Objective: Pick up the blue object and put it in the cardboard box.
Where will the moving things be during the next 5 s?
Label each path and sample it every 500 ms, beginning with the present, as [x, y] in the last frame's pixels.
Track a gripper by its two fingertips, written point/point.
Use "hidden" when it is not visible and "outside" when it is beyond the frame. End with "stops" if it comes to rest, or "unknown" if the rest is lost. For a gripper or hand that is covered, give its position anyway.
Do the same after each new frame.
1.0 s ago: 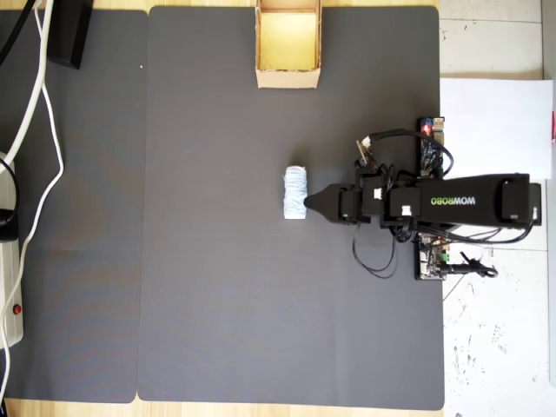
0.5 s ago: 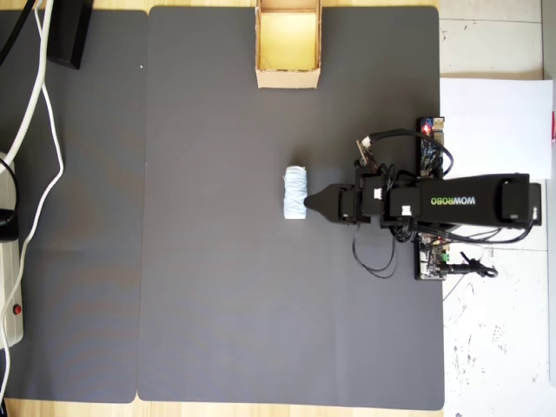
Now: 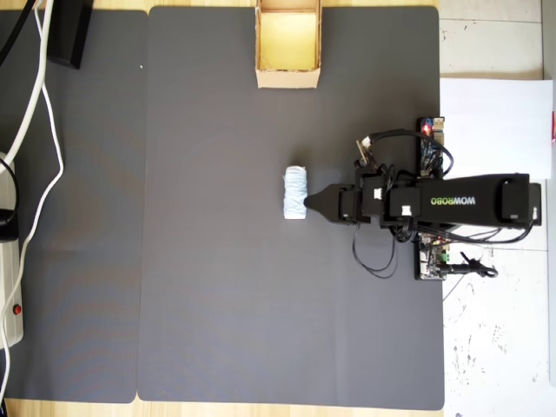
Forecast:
light blue spool of string: [295, 193] [295, 193] [295, 193] [295, 193] [295, 193] [295, 193] [295, 193] [293, 192] [289, 192] [286, 186] [290, 170]
black robot gripper: [304, 202]/[308, 202] [304, 202]/[308, 202] [304, 202]/[308, 202] [304, 202]/[308, 202] [300, 197]/[305, 198] [294, 189]/[320, 194] [290, 186]/[315, 192] [284, 187]/[307, 191] [276, 189]/[300, 191] [275, 183]/[296, 186] [280, 167]/[299, 172]

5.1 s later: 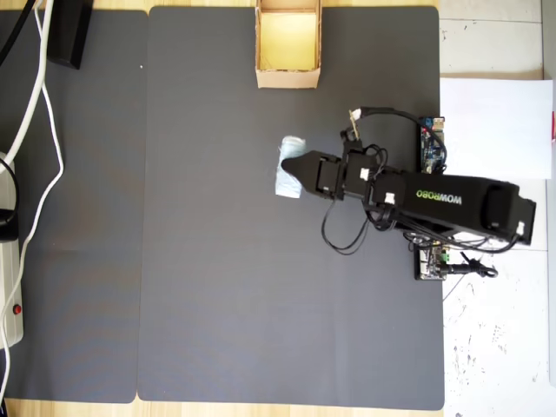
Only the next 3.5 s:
light blue spool of string: [291, 167] [294, 74] [290, 36] [285, 30] stops
black robot gripper: [281, 164]/[300, 169] [288, 60]/[300, 81] [285, 18]/[297, 43] [284, 14]/[300, 56] [281, 115]/[296, 139] [294, 182]/[307, 186] [303, 200]/[308, 200] [303, 203]/[308, 203]

